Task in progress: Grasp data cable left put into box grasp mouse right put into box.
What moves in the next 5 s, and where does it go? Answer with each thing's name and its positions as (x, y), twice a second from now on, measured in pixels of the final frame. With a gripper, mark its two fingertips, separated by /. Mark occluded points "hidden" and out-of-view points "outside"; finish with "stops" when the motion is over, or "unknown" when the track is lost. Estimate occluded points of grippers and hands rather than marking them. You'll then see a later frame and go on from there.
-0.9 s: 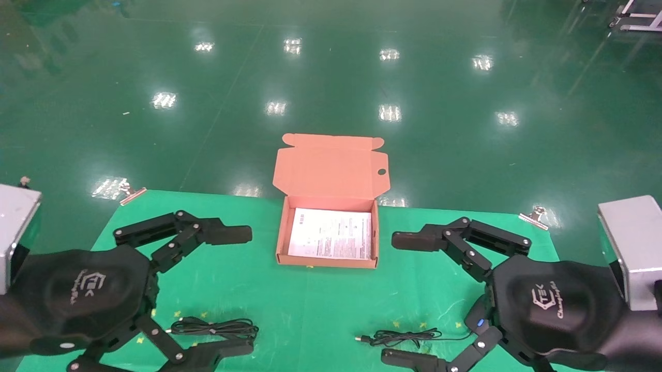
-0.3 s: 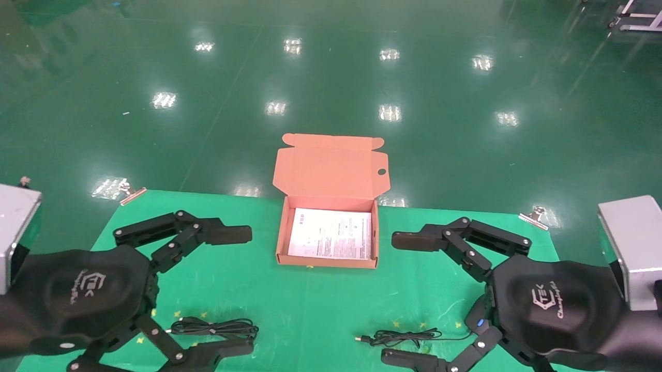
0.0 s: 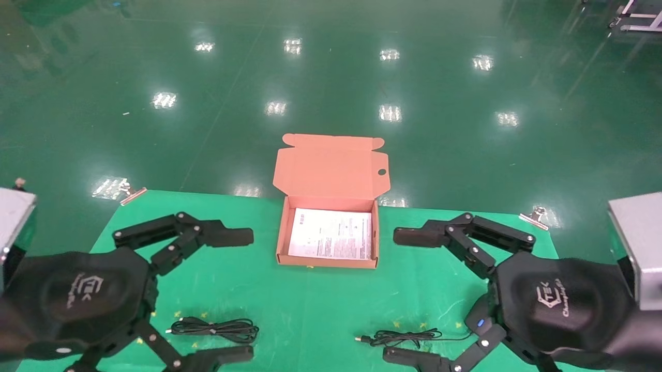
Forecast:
coiled black data cable: (215, 330) (215, 330) (215, 330) (215, 330) (215, 330) (215, 330) (215, 330) (215, 330) (216, 330) (216, 331) (213, 277)
black wired mouse: (485, 314) (485, 314) (485, 314) (485, 314) (485, 314) (485, 314) (485, 314) (485, 314) (485, 314) (485, 314) (484, 293)
robot's left gripper: (250, 352)/(253, 262) outside/(252, 312) (202, 367)/(219, 313) (208, 358)/(215, 312) (214, 357)/(216, 316) (210, 357)/(212, 316) (210, 356)/(212, 318) (212, 350)/(214, 323) (214, 343)/(215, 331) (215, 338)/(215, 333) (212, 283)/(212, 277)
robot's right gripper: (400, 355)/(402, 268) outside/(408, 311) outside/(431, 329) (461, 369)/(436, 325) (444, 370)/(426, 326) (433, 368)/(417, 325) (430, 363)/(416, 324) (427, 358)/(417, 331) (422, 350)/(418, 340) (421, 345)/(420, 343) (436, 277)/(436, 275)

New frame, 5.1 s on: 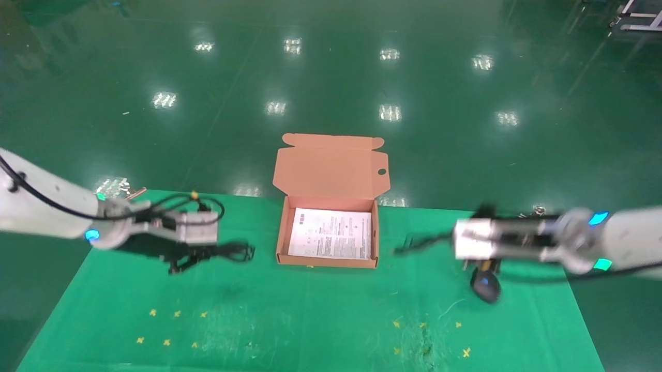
coiled black data cable: (212, 253) (235, 171) (230, 141) (171, 164) (155, 170) (155, 170) (200, 182) (278, 191) (330, 210) (331, 219) (331, 222)
black wired mouse: (484, 284) (382, 142) (342, 143) (347, 163) (301, 221) (310, 237) (320, 239) (322, 239) (321, 239) stops
robot's left gripper: (211, 260)/(212, 254) (224, 180)/(224, 174) (214, 147)/(214, 141) (162, 171)/(162, 165) (142, 178)/(142, 172) (142, 179)/(141, 173) (184, 187)/(184, 181) (279, 197)/(280, 192) (321, 210)/(322, 205) (326, 215)/(327, 208) (308, 173)/(309, 157)
robot's right gripper: (442, 239)/(442, 237) (399, 92)/(399, 89) (354, 48)/(355, 45) (331, 101)/(332, 99) (313, 162)/(314, 160) (329, 189)/(330, 187) (345, 176)/(347, 171) (409, 155)/(415, 137) (431, 172)/(442, 137) (432, 176)/(445, 134) (431, 157)/(443, 113)

